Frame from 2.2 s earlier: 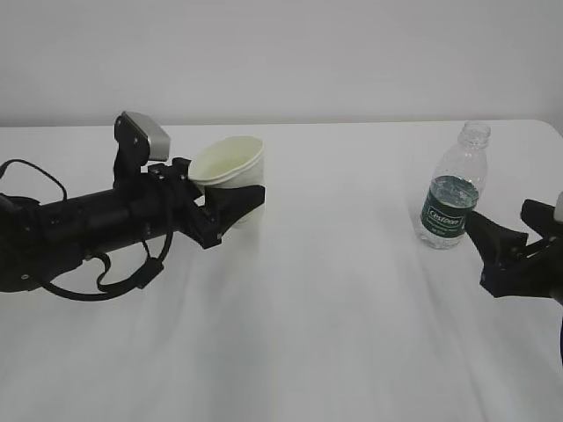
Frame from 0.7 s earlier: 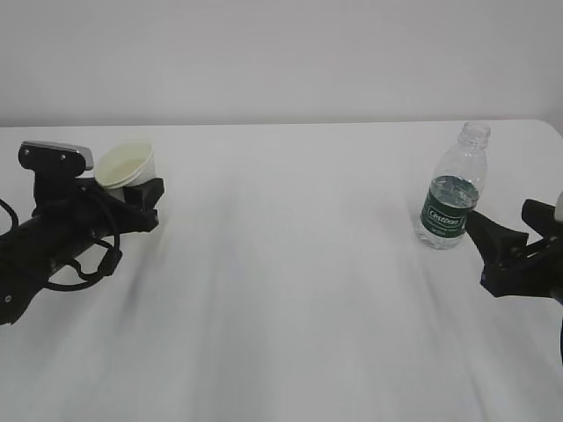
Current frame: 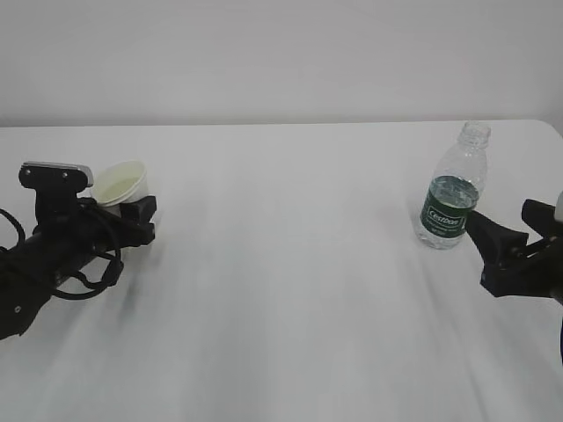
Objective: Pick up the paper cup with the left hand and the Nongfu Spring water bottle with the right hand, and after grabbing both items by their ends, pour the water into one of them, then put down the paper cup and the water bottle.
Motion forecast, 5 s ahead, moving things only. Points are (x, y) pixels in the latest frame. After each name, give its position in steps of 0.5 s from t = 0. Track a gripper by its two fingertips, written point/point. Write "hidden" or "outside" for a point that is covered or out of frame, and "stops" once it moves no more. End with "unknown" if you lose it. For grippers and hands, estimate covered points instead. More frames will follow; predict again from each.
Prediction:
white paper cup: (124, 200) (126, 207) (130, 209) stops
robot's left gripper: (126, 200)/(157, 203) (124, 202)/(158, 204) (128, 201)/(166, 205) (124, 217)/(162, 221) (115, 232)/(154, 238) (96, 221)/(137, 224) (99, 193)/(139, 198) (78, 160)/(121, 163) (36, 142)/(84, 145) outside/(32, 122) outside
robot's right gripper: (471, 221)/(520, 210) (471, 221)/(520, 210) (471, 221)/(520, 210) (471, 221)/(520, 210) (471, 221)/(520, 210) (458, 226)/(505, 211) (461, 214)/(507, 199) (461, 192)/(507, 180) (460, 179)/(506, 171) (476, 173)/(525, 162) (525, 158)/outside

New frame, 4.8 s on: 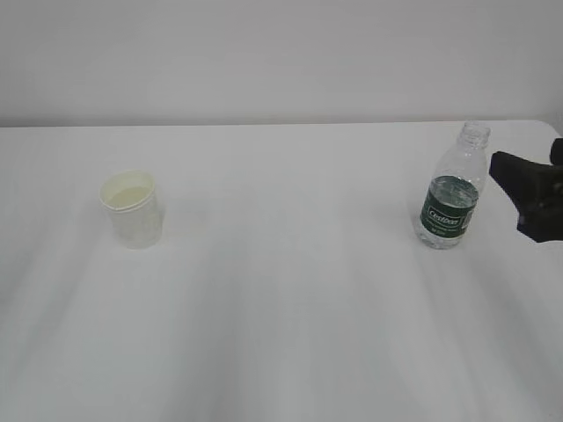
robot's right gripper: (500, 163)/(552, 149) outside outside outside stops

